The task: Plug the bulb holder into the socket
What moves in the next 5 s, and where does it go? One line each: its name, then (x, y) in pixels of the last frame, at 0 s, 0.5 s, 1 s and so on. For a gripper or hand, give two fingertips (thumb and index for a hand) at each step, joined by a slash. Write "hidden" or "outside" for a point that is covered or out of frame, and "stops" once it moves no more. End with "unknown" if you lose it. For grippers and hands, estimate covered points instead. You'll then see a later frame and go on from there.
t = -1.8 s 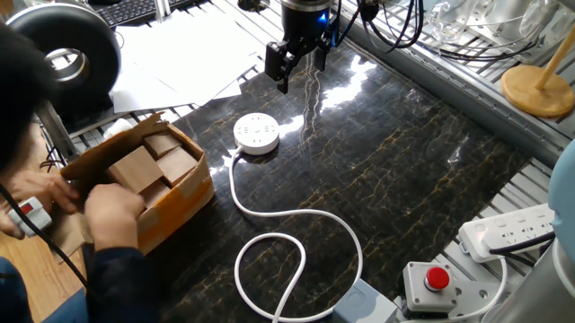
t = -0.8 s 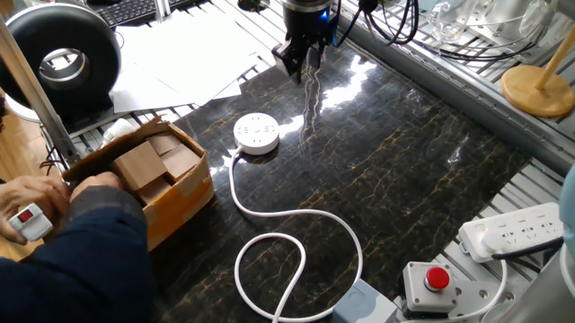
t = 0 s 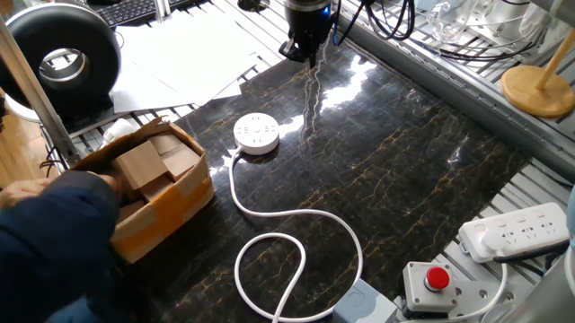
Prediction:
white bulb holder with red switch: hidden hidden hidden hidden hidden (26, 205) (13, 194) (13, 187) (31, 185) (56, 174) (84, 151)
cardboard box of wooden blocks: (138, 190) (139, 190) (139, 190) (139, 190) (139, 190) (138, 189) (137, 189) (137, 188) (139, 181) (147, 157) (160, 119)
hand on the left: (13, 226)/(61, 194) outside outside outside outside (18, 224)/(66, 191) (9, 214)/(38, 192) (10, 207)/(34, 200) (27, 200)/(56, 202) (51, 179)/(75, 186) (81, 152)/(100, 162)
hand on the right: (103, 196)/(122, 188) (110, 202)/(125, 192) (110, 203)/(125, 193) (110, 204)/(125, 195) (95, 196)/(112, 184) (77, 186)/(97, 171) (45, 200)/(74, 189) (67, 217)/(110, 218) (120, 219)/(163, 227) (148, 202)/(173, 201) (165, 163)/(187, 159)
gripper: (308, 65)/(309, 65) (309, 65)/(309, 64) (309, 64)/(309, 64) (309, 64)/(309, 64) (308, 64)/(309, 64) (295, 76)/(296, 75) (280, 87)/(280, 87) (287, 78)/(288, 77) (295, 70)/(296, 69) (302, 66)/(302, 66) (304, 65)/(304, 65)

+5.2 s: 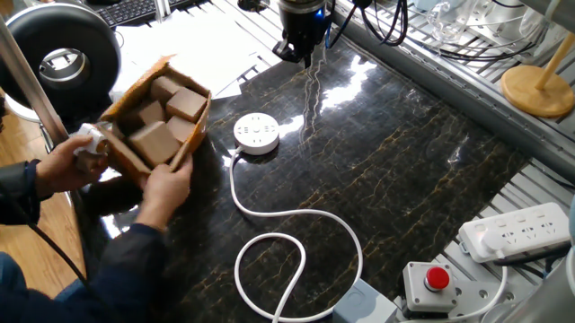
white bulb holder with red switch: (92, 145) (111, 88) hidden hidden (116, 169) (117, 155) (110, 145) (117, 153) (120, 156) (122, 158) (123, 161)
cardboard box of wooden blocks: (156, 124) (184, 70) (238, 0) (267, 9) stops
small wooden cube: hidden hidden hidden hidden hidden hidden hidden hidden (309, 154) (322, 157) (325, 158)
hand on the left: (91, 140)/(107, 160) (103, 89)/(131, 97) outside outside (116, 181)/(123, 155) (118, 169)/(115, 145) (108, 151)/(124, 153) (118, 165)/(115, 140) (121, 170)/(118, 142) (123, 175)/(124, 145) (119, 180)/(124, 147)
hand on the right: (164, 167)/(190, 159) (177, 122)/(201, 112) (228, 15)/(251, 15) (258, 13)/(280, 13) (177, 82)/(191, 66) (181, 57)/(192, 48) (128, 145)/(141, 134) (281, 144)/(303, 144) (298, 154)/(326, 151) (313, 155)/(337, 142) (158, 168)/(176, 148)
gripper: (304, 65)/(304, 65) (304, 65)/(304, 65) (304, 65)/(304, 64) (304, 65)/(304, 64) (304, 65)/(305, 64) (304, 65)/(305, 64) (299, 74)/(300, 74) (280, 87)/(281, 87) (282, 83)/(283, 83) (281, 85)/(290, 80) (282, 88)/(303, 76)

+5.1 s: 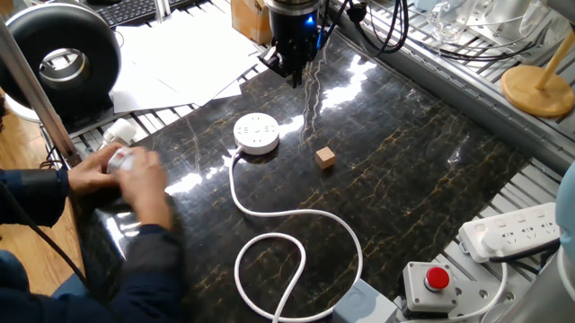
white bulb holder with red switch: (123, 161) (203, 153) (303, 142) (323, 140) stops
hand on the left: (118, 181)/(124, 147) (119, 178)/(131, 148) (122, 175)/(140, 148) (124, 176)/(141, 156) (111, 199)/(123, 187) (43, 272)/(59, 253) outside outside outside outside outside
hand on the right: (119, 171)/(136, 150) (197, 162)/(217, 142) (294, 151)/(318, 133) (251, 169)/(277, 150) (124, 210)/(144, 193) (128, 218)/(146, 205) stops
gripper: (283, 88)/(303, 76) (286, 89)/(305, 77) (288, 88)/(306, 76) (289, 88)/(306, 76) (298, 83)/(299, 82) (290, 79)/(290, 78) (292, 65)/(292, 65) (294, 68)/(295, 68) (294, 63)/(294, 63) (279, 48)/(279, 48) (273, 45)/(274, 44)

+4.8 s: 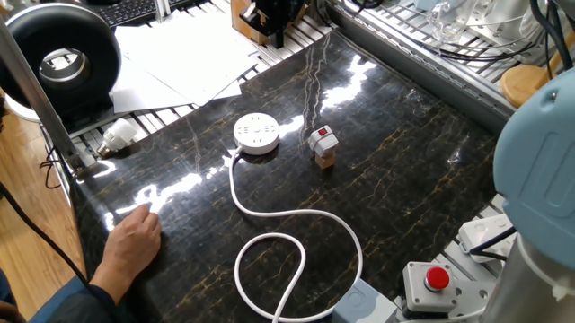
gripper: (276, 46)/(276, 46) (271, 44)/(271, 44) (263, 47)/(264, 47) (270, 57)/(271, 57) (291, 66)/(292, 66) (270, 75)/(299, 59) (301, 90)/(326, 72) (302, 106)/(323, 91) (304, 103)/(317, 95) (298, 98)/(315, 88) (289, 95)/(313, 82)

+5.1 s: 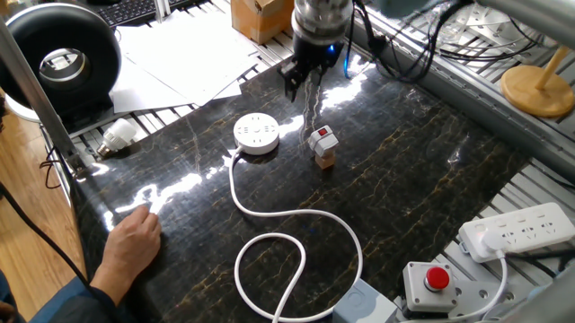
hand on the right: (128, 218)/(146, 205) (137, 174)/(160, 166) (190, 103)/(215, 104) (194, 94)/(217, 93) (195, 97)/(215, 98) (196, 98)/(215, 101) (196, 92)/(214, 92) (197, 90)/(215, 93) (198, 91)/(216, 95) (196, 89)/(212, 89) (194, 88)/(210, 88)
gripper: (289, 96)/(313, 83) (296, 112)/(319, 99) (302, 120)/(324, 106) (303, 126)/(325, 113) (305, 130)/(326, 118) (303, 133)/(325, 122) (305, 134)/(327, 124) (310, 139)/(331, 129) (311, 142)/(332, 132) (311, 143)/(332, 133) (314, 142)/(328, 135)

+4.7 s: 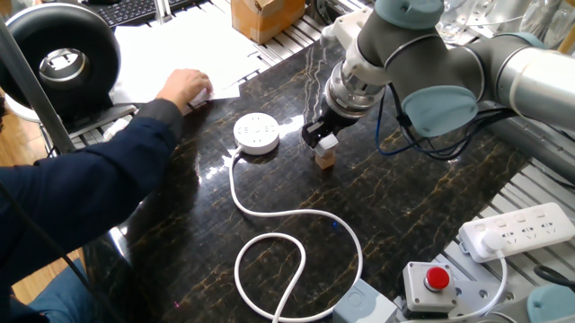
white bulb holder with red switch: (323, 142) (324, 136) (325, 131) (315, 114) (303, 93) (288, 94) (274, 101) (265, 107) (262, 105) (258, 100) (260, 99)
round white power socket: (256, 134) (256, 134) (256, 134) (256, 134) (256, 134) (256, 134) (256, 134) (257, 134) (260, 136) (249, 140) (254, 119)
printed paper sheet: (192, 56) (192, 56) (192, 56) (190, 51) (188, 46) (136, 137) (86, 212) (65, 224) (69, 226) (73, 231) (71, 230)
white light bulb: (117, 136) (117, 136) (117, 136) (117, 136) (117, 136) (117, 136) (114, 135) (109, 131) stops
hand on the left: outside outside outside outside outside outside (32, 218)/(22, 236) outside (7, 248)/(5, 262) (12, 247)/(8, 262) (10, 245)/(6, 259)
hand on the right: (195, 89)/(211, 88) (193, 87)/(208, 88) (190, 86)/(206, 88) (189, 82)/(206, 84) (186, 76)/(207, 78) (94, 172)/(112, 187) (97, 232)/(113, 247) (248, 206)/(266, 201) (263, 194)/(282, 190) (211, 179)/(232, 174) (237, 170)/(259, 166)
gripper: (312, 143)/(331, 133) (316, 140)/(325, 136) (321, 133)/(321, 133) (317, 108)/(317, 108) (299, 91)/(300, 91) (284, 91)/(285, 91) (271, 100)/(271, 100) (261, 106)/(262, 106) (258, 105)/(258, 104) (252, 99)/(253, 99) (251, 97)/(252, 97)

